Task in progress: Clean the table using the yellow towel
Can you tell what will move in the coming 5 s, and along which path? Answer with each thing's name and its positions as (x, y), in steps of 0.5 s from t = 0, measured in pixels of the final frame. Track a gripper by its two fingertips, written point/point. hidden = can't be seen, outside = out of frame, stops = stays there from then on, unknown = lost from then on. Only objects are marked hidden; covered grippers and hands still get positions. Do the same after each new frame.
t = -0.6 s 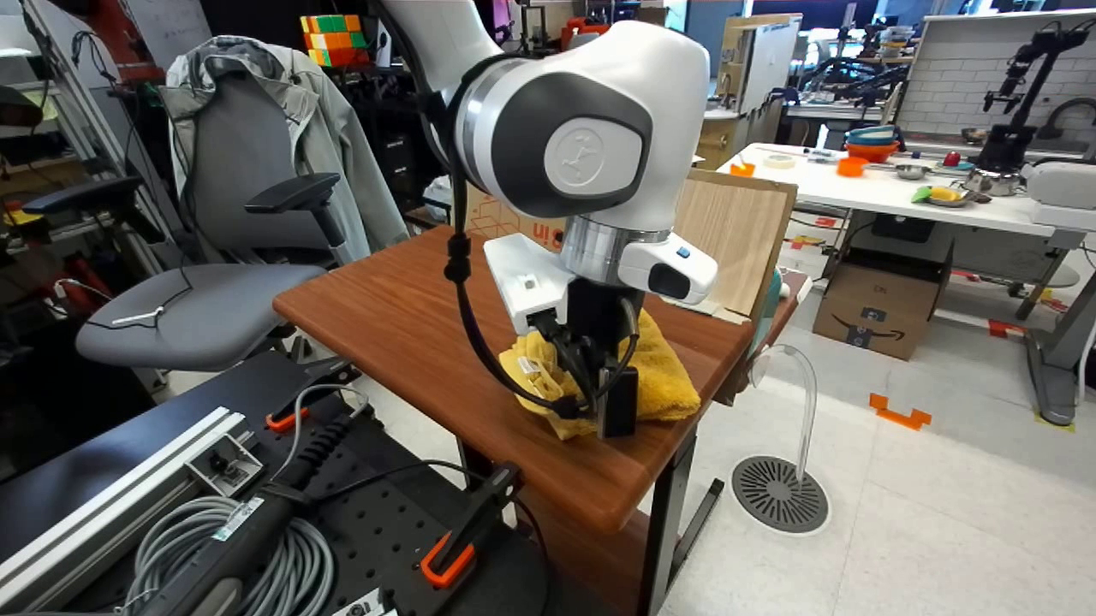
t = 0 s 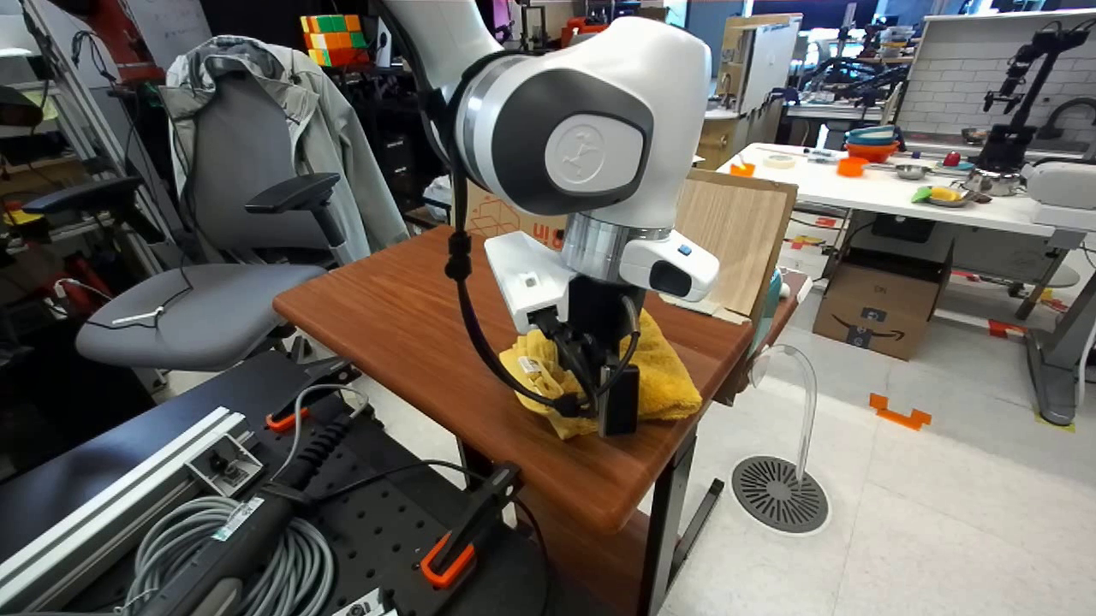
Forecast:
yellow towel: (601, 375) (592, 366) (582, 358) (626, 359) (669, 361) (652, 345) (553, 329) (447, 330) (378, 337) (413, 319) (441, 304)
gripper: (589, 443)/(561, 388) (588, 442)/(560, 388) (577, 410)/(549, 361) (576, 395)/(550, 350) (649, 425)/(624, 374) (652, 410)/(620, 365) (569, 382)/(528, 352) (458, 382)/(413, 360) (398, 389)/(353, 368) (435, 373)/(397, 349) (461, 340)/(427, 316)

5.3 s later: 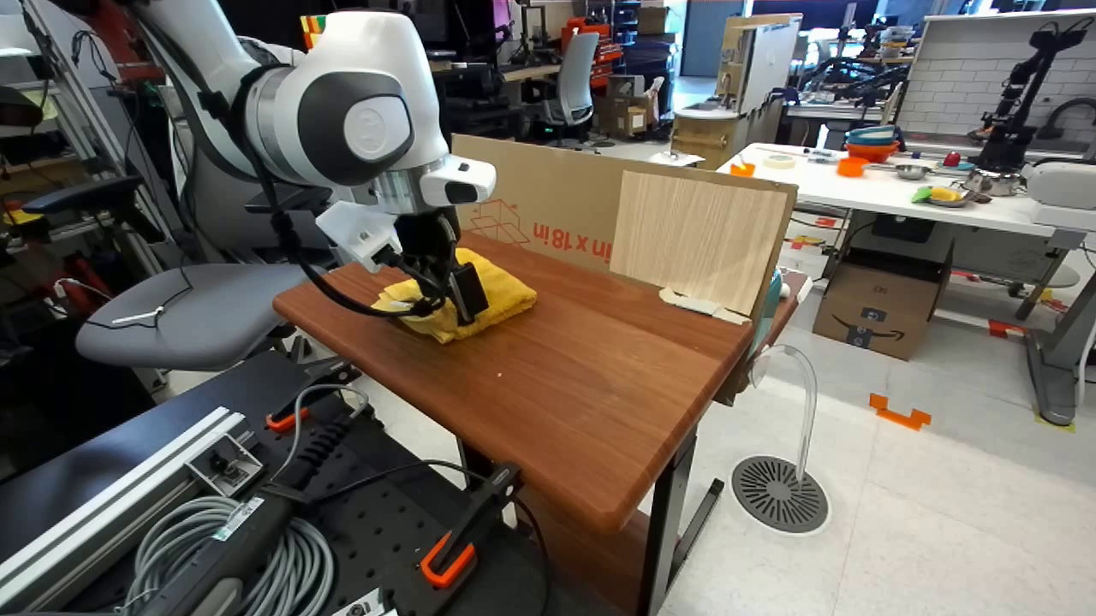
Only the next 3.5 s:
yellow towel: (455, 294) (491, 296) (507, 294) (460, 276) (413, 259) (424, 261) (473, 277) (523, 292)
gripper: (469, 329)/(435, 304) (505, 338)/(474, 310) (520, 341)/(489, 313) (433, 306)/(401, 285) (399, 288)/(363, 267) (445, 274)/(410, 249) (516, 308)/(482, 276) (590, 292)/(555, 249)

